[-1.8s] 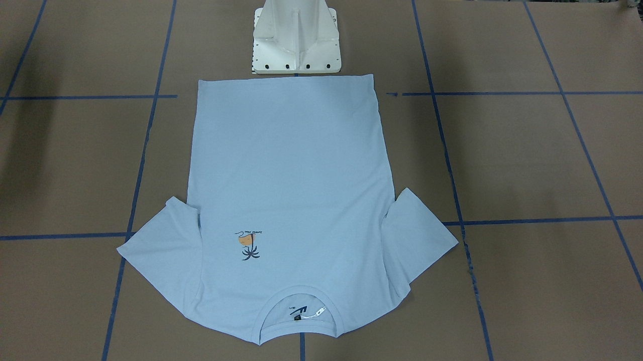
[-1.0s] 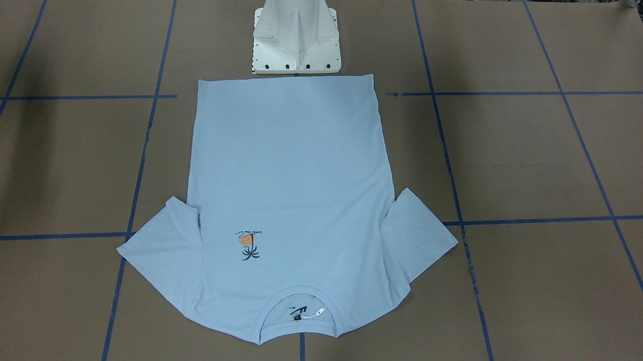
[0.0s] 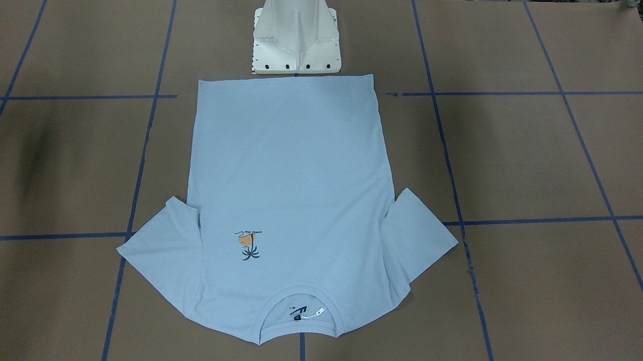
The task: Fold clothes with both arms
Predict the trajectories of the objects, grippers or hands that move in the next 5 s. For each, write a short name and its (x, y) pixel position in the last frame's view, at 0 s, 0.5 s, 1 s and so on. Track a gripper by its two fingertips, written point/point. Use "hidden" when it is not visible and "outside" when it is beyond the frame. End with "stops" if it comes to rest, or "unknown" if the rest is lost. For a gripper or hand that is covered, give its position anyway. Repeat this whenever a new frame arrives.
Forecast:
robot's right gripper: outside (72, 237)/(30, 245) (115, 249)/(83, 254) (129, 249)/(105, 253) (131, 249)/(111, 252) (129, 250)/(124, 251) (138, 252)/(138, 252) (184, 238)/(183, 238) (229, 233)/(228, 233) (243, 238)/(239, 238) (262, 247)/(236, 244)

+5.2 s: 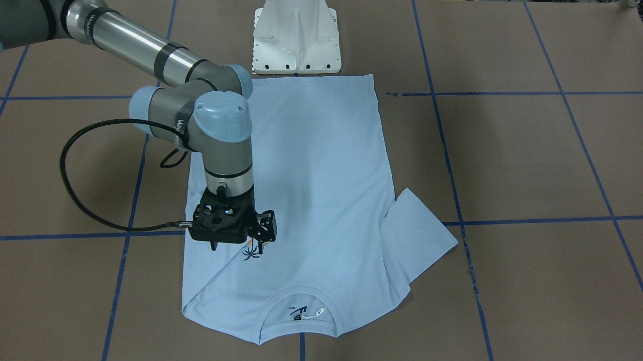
robot's left gripper: outside (624, 188)/(579, 173) (529, 225)/(496, 219) (477, 238)/(450, 235) (470, 247)/(446, 245) (457, 243)/(435, 241) (451, 242)/(438, 241) (437, 241)/(436, 241) (403, 234)/(402, 234) (363, 233)/(362, 233) (352, 236)/(349, 236)
robot's right gripper: (259, 251)/(219, 248) (176, 268)/(123, 274) (68, 266)/(10, 280) (52, 262)/outside stops

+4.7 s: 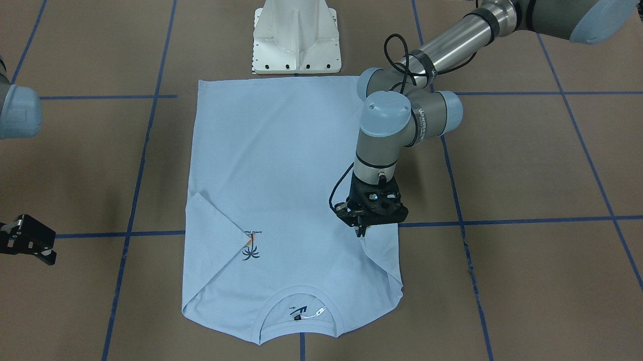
robot's left gripper: (357, 236)/(356, 236) (353, 234)/(346, 235) (374, 202)/(341, 198) (385, 153)/(349, 145) (383, 107)/(353, 102) (376, 82)/(355, 81) (375, 80)/(357, 80) (373, 80)/(359, 80) stops
robot's right gripper: (52, 261)/outside (59, 258)/(1, 273) (117, 214)/(68, 225) (178, 136)/(139, 139) (205, 91)/(175, 92) (212, 82)/(184, 83) stops

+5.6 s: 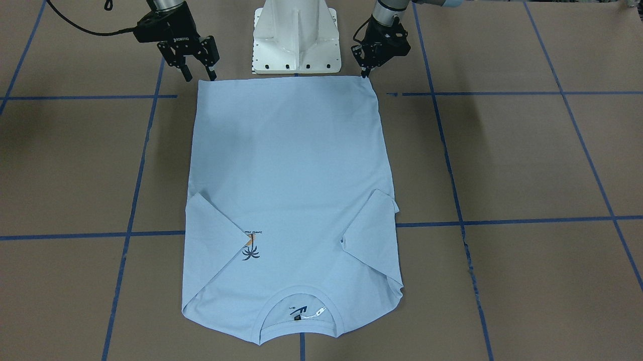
robot's left gripper: (363, 78)/(363, 78) (357, 71)/(357, 71) (354, 66)/(354, 66) (352, 65)/(352, 65) stops
robot's right gripper: (214, 81)/(189, 81) (208, 83)/(191, 81) (209, 88)/(191, 86) (209, 88)/(192, 86) (209, 87)/(195, 86) (209, 88)/(196, 87) (203, 89)/(203, 89) (197, 86)/(197, 86) (193, 82)/(193, 81) (213, 84)/(194, 82) (212, 86)/(195, 83)

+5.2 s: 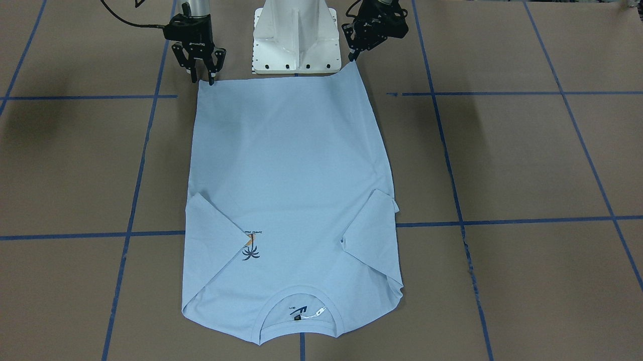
light blue T-shirt: (291, 208) (290, 208) (290, 208) (289, 196) (287, 181) (287, 178) (291, 196) (294, 214) stops
robot's left gripper: (351, 61)/(350, 61) (348, 60)/(348, 60) (347, 60)/(347, 60) (348, 60)/(347, 60) (347, 43)/(347, 43) (364, 1)/(363, 1) (384, 42)/(383, 41) (406, 129)/(405, 129) (404, 206)/(403, 206) (406, 237)/(405, 237) (407, 241)/(406, 241)
robot's right gripper: (211, 87)/(196, 85) (207, 88)/(197, 87) (204, 89)/(198, 87) (200, 88)/(200, 88) (188, 65)/(187, 64) (177, 38)/(177, 38) (177, 65)/(176, 65) (176, 155)/(175, 155) (184, 236)/(184, 236) (186, 258)/(186, 258) (189, 255)/(188, 255)

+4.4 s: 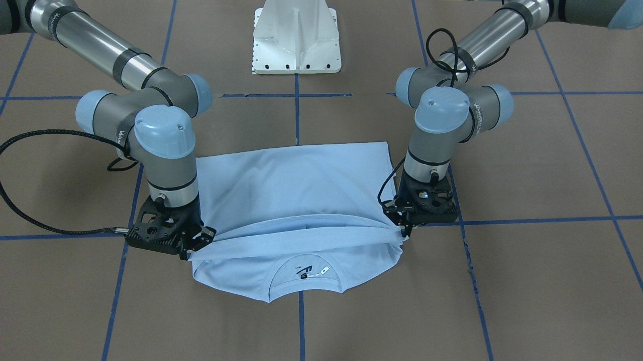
light blue T-shirt: (296, 219) (296, 219) (296, 219) (296, 219) (296, 219) (296, 219) (296, 219) (296, 218) (306, 222) (336, 235) (362, 246)
robot's left gripper: (405, 234)/(405, 234) (407, 240)/(406, 240) (407, 241)/(406, 241) (414, 233)/(392, 230) (404, 176)/(371, 168) (387, 154)/(359, 149) (391, 154)/(366, 150) (379, 152)/(372, 151) (382, 146)/(381, 146) (437, 187)/(436, 187) (480, 276)/(479, 275)
robot's right gripper: (186, 257)/(186, 257) (189, 255)/(188, 255) (187, 256)/(186, 256) (200, 257)/(176, 254) (212, 254)/(170, 252) stops

